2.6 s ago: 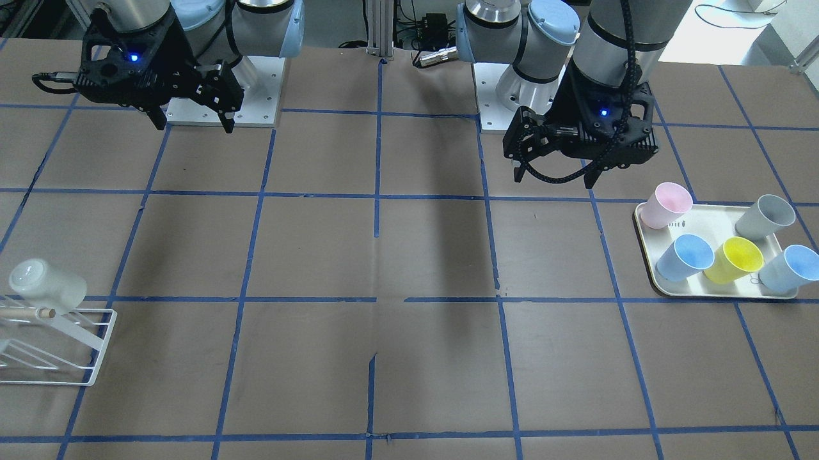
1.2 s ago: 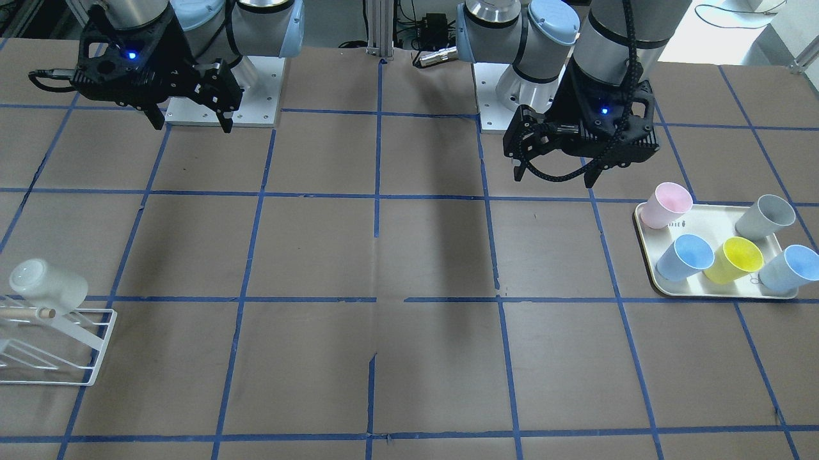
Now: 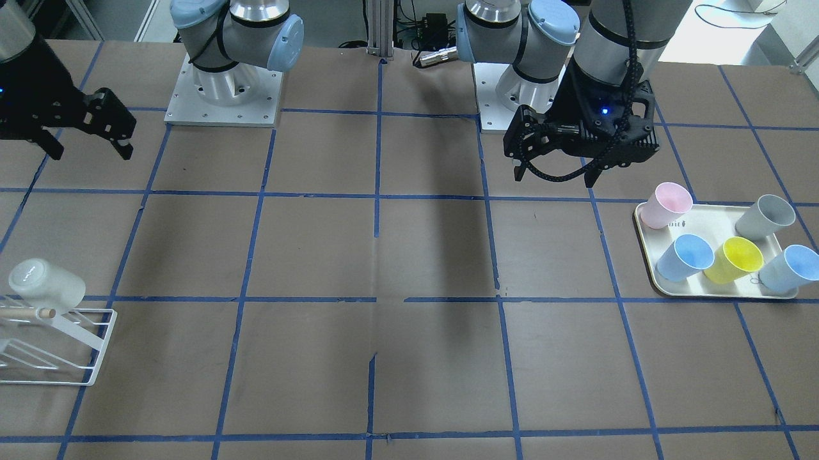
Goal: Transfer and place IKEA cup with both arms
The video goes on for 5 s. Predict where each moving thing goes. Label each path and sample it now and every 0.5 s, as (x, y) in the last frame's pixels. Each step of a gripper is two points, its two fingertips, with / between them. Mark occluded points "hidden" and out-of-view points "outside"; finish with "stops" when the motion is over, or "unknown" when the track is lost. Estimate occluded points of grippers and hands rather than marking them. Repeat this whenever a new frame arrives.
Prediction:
white plastic cup: (49, 285) (49, 285) (49, 285) (49, 285) (50, 286) (50, 286) (51, 286) (52, 286) (50, 282) (39, 266) (38, 244)
robot's right gripper: (128, 158)/(63, 157) (73, 202)/(7, 204) (54, 234)/outside (55, 260)/outside (63, 269)/(7, 267) (68, 279)/(13, 277) (66, 284)/(12, 282) (64, 283)/(17, 282) (61, 277)/(22, 276) (47, 265)/(5, 263) (31, 232)/outside

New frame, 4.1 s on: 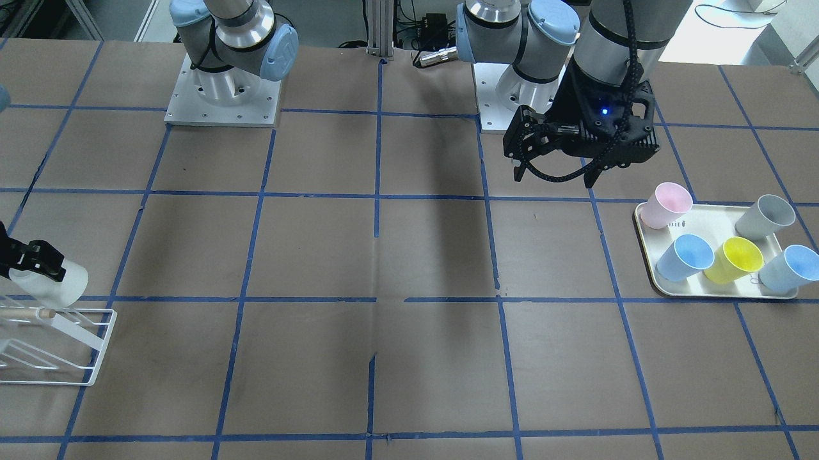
white plastic cup: (50, 281) (37, 262) (51, 237) (115, 204) (192, 164) (283, 118) (339, 100) (361, 93) (372, 86) (383, 80) (386, 77)
robot's left gripper: (583, 184)/(520, 178) (584, 184)/(520, 178) (582, 185)/(519, 179) (577, 187)/(516, 179) (557, 183)/(505, 169) (527, 179)/(494, 158) (495, 164)/(481, 129) (454, 124)/(449, 68) (408, 87)/(396, 23) (405, 75)/(392, 12) (398, 61)/(389, 19)
robot's right gripper: (59, 276)/(20, 274) (44, 261)/(2, 260) (28, 223)/outside (94, 184)/(56, 191) (213, 152)/(193, 174) (282, 100)/(281, 129) (335, 87)/(340, 113) (362, 82)/(366, 105) (370, 79)/(374, 102) stops

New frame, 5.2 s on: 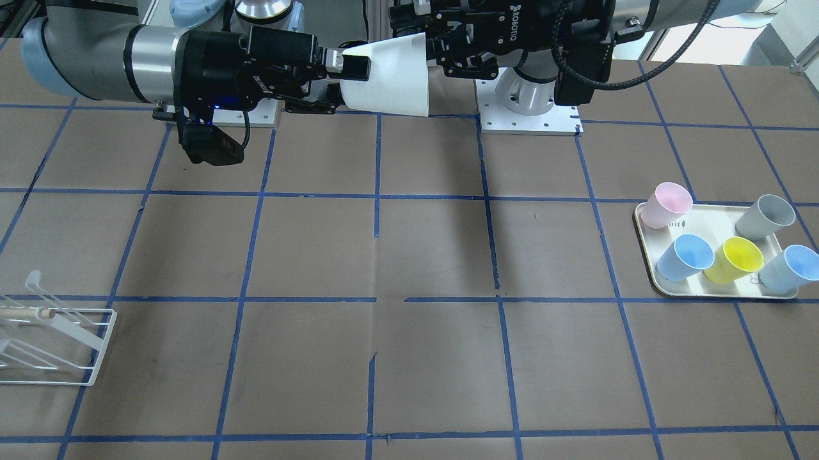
white plastic cup: (386, 77) (386, 72) (400, 80) (436, 111) (473, 142) (570, 162) (705, 176) (738, 187) (729, 196) (722, 204) (719, 208)
robot's left gripper: (396, 56)/(388, 20) (390, 42)/(387, 30) (391, 37)/(390, 31) (395, 35)/(394, 32) (438, 95)/(437, 93) (549, 163)/(547, 163) (696, 165)/(694, 165) (735, 180)/(733, 180) (720, 186)/(718, 186) (712, 193)/(710, 192) (710, 200)/(707, 199)
robot's right gripper: (370, 76)/(374, 99) (370, 72)/(374, 95) (368, 74)/(372, 96) (351, 71)/(361, 98) (290, 99)/(300, 122) (241, 124)/(222, 136) (213, 137)/(172, 131) (221, 149)/(169, 133) (230, 164)/(177, 150) (234, 158)/(180, 146) (228, 156)/(174, 143)

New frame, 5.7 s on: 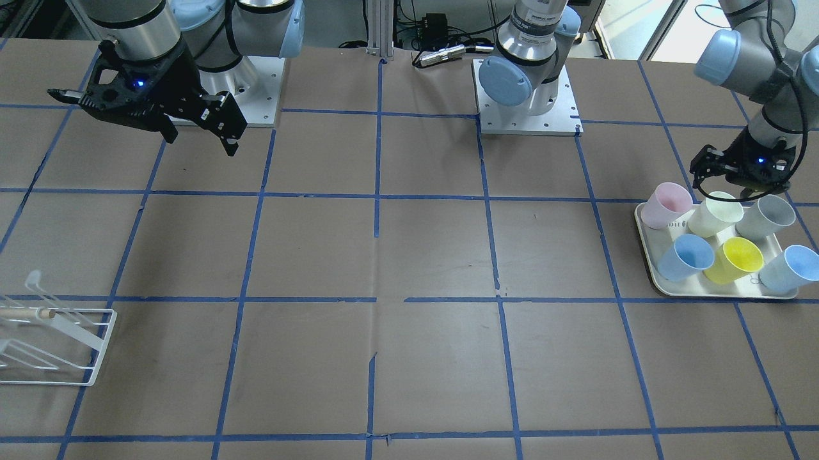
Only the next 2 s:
robot's left gripper: (737, 198)/(696, 187) (758, 178)/(709, 165) (734, 169)/(675, 159) (645, 164)/(586, 161) (580, 167)/(522, 163)

